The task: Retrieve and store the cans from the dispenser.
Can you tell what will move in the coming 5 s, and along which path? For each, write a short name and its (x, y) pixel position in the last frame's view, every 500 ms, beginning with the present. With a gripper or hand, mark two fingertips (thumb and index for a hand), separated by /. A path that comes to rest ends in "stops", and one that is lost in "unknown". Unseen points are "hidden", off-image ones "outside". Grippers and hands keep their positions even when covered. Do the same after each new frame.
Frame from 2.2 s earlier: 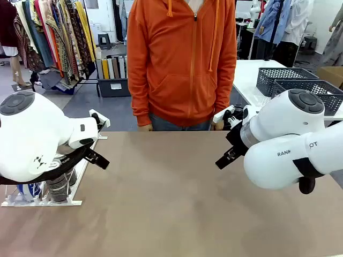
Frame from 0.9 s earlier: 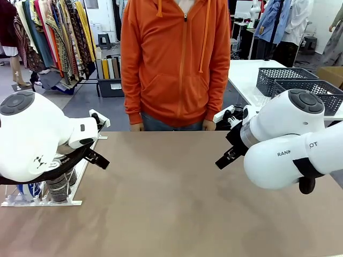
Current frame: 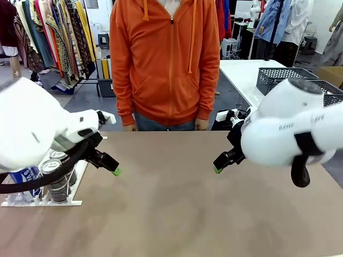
dark gray plastic basket: (308, 97) (308, 97) (308, 97) (308, 105) (308, 114) (305, 123) (285, 141) (266, 158) (258, 165) stops
hand on the left: (136, 133)/(132, 138) (157, 133)/(154, 139) (178, 134)/(175, 139) (214, 124)/(212, 130) (250, 115)/(250, 121) (274, 109)/(275, 116) (249, 116)/(249, 128) (223, 123)/(223, 139) (182, 129)/(179, 137) (162, 130)/(158, 133) (163, 130)/(160, 133)
hand on the right: (196, 128)/(199, 131) (211, 122)/(215, 126) (227, 116)/(231, 120) (249, 108)/(255, 113) (272, 99)/(278, 106) (288, 94)/(295, 103) (280, 105)/(280, 113) (272, 115)/(266, 122) (245, 122)/(244, 127) (229, 125)/(233, 129) (229, 126)/(233, 131)
robot's left gripper: (118, 173)/(101, 165) (62, 119)/(54, 129) outside outside outside outside outside (10, 139)/outside (28, 163)/outside (34, 174)/(5, 176) (34, 172)/(5, 174)
robot's right gripper: (236, 164)/(216, 171) (271, 133)/(258, 120) outside outside outside stops

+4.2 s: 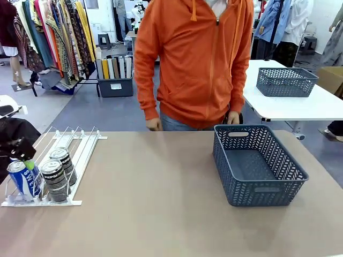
blue Pocari Sweat can: (24, 181) (23, 181) (23, 181) (22, 181) (20, 178) (4, 151) hidden hidden (78, 132) (165, 161) (168, 173)
blue Pocari Sweat can: (26, 169) (26, 169) (26, 169) (26, 169) (26, 170) (19, 180) (18, 183) stops
hand on the left: (161, 130)/(158, 133) (162, 130)/(159, 133) (163, 130)/(160, 133) (162, 130)/(160, 133) (153, 128)/(151, 131) (145, 131)/(143, 135) (135, 134)/(133, 138) (135, 135)/(132, 139) (139, 135)/(136, 140) (143, 135)/(140, 140) (144, 135)/(141, 140)
hand on the right: (229, 124)/(233, 128) (229, 125)/(233, 130) (229, 127)/(233, 131) (228, 129)/(232, 133) (224, 130)/(227, 134) (205, 131)/(208, 135) (198, 132)/(200, 137) (197, 132)/(199, 137) (204, 132)/(207, 136) (211, 132)/(213, 136) (212, 132)/(215, 136)
robot's left gripper: (31, 168)/(2, 170) (34, 174)/(5, 176) (33, 174)/(9, 175) (30, 175)/(12, 175) (27, 173)/(10, 173) outside outside outside (82, 122)/(66, 117) (171, 159)/(157, 151) (174, 175)/(161, 168)

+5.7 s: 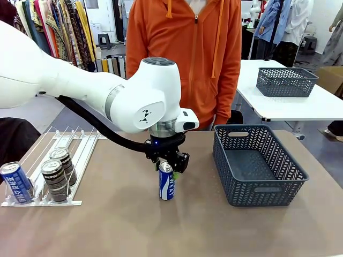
blue Pocari Sweat can: (167, 180) (167, 180) (167, 180) (202, 157) (237, 134) (249, 145) stops
hand on the left: (145, 135)/(141, 140) (143, 131)/(139, 136) (158, 125)/(155, 132) (200, 120)/(198, 130) (243, 116)/(241, 128) (262, 134)/(257, 144) (220, 134)/(215, 141) (162, 130)/(158, 133) (163, 133)/(160, 137) (161, 137)/(158, 142) (151, 137)/(148, 142)
hand on the right: (213, 132)/(215, 136) (213, 132)/(215, 136) (212, 132)/(214, 136) outside outside outside outside (226, 128)/(229, 133) outside outside outside
robot's left gripper: (175, 177)/(160, 170) (176, 152)/(150, 143) (97, 103)/(74, 108) outside outside outside outside outside outside outside (23, 168)/outside

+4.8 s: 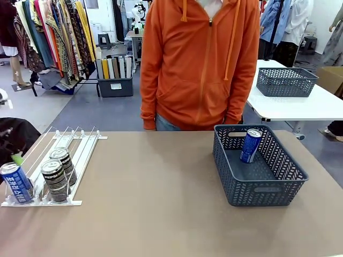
blue Pocari Sweat can: (18, 183) (18, 183) (18, 183) (18, 183) (19, 183) (18, 183) (7, 159) (1, 138) (30, 126) (68, 115) (129, 119)
hand on the left: (155, 137)/(152, 142) (145, 138)/(142, 143) stops
robot's left gripper: (17, 162)/outside (30, 171)/outside (36, 175)/(3, 181) (35, 176)/(2, 182) (29, 178)/(8, 182) (28, 178)/(7, 181) (11, 153)/outside outside outside (15, 109)/outside (141, 115)/(124, 115)

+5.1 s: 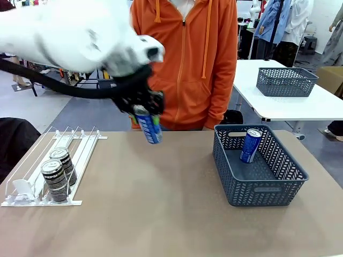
blue Pocari Sweat can: (148, 125) (164, 155) (168, 166) (166, 165) (164, 169) (163, 171) (163, 171) (163, 171) (173, 165) (218, 138) (236, 135)
hand on the left: (145, 136)/(141, 141) (144, 136)/(141, 141) (143, 136)/(139, 140) (140, 135)/(137, 140) (139, 134)/(136, 139) (139, 133)/(136, 138) (137, 129)/(134, 134) (142, 125)/(138, 130) (178, 141)/(171, 150) (225, 120)/(221, 132) (234, 118)/(231, 128)
hand on the right: (203, 134)/(206, 138) (203, 133)/(205, 138) (203, 133)/(205, 137) (203, 132)/(206, 136) (206, 131)/(209, 135) (210, 132)/(212, 136) (211, 132)/(213, 137) (211, 131)/(214, 136) (213, 128)/(216, 132) outside outside
robot's left gripper: (154, 122)/(138, 121) (173, 163)/(160, 158) (174, 168)/(160, 163) (174, 162)/(161, 156) (168, 172)/(156, 166) (171, 171)/(154, 162) (175, 145)/(153, 139) (117, 96)/(96, 106) outside outside outside

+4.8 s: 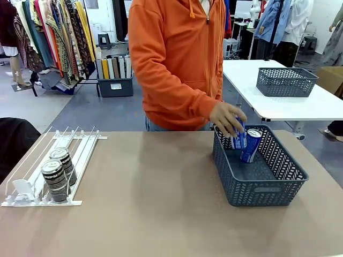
dark gray plastic basket: (258, 165) (258, 165) (258, 165) (258, 165) (258, 165) (258, 165) (258, 165) (277, 133) (294, 106) (301, 99) (307, 97)
blue Pocari Sweat can: (250, 146) (250, 146) (250, 146) (250, 146) (250, 146) (250, 146) (250, 146) (265, 123) (278, 102) (287, 97) (295, 95)
blue Pocari Sweat can: (237, 132) (235, 140) (233, 147) (233, 147) (233, 147) (233, 147) (233, 147) (253, 125) (273, 105) (288, 100) (298, 99)
hand on the left: (246, 119)/(242, 131) (216, 115)/(214, 124) (185, 114)/(183, 120) (155, 128)/(152, 129) (170, 128)/(166, 132) (197, 123)/(192, 129) (220, 132)/(215, 152) (249, 120)/(242, 133) (276, 109)/(269, 117) (291, 100)/(287, 109) (267, 101)/(265, 108)
hand on the right: outside outside (224, 127)/(228, 131) (226, 128)/(229, 133) (233, 126)/(234, 131) (255, 119)/(250, 124) (258, 128)/(261, 134) (261, 106)/(265, 112) (264, 87)/(268, 92) (270, 82)/(270, 87) (267, 82)/(266, 94)
robot's left gripper: outside outside outside (49, 134)/(21, 139) (53, 140)/(24, 144) (56, 145)/(26, 149) (66, 161)/(37, 164) (70, 167)/(41, 170) (69, 167)/(40, 169) (65, 172)/(41, 173) (64, 172)/(45, 173)

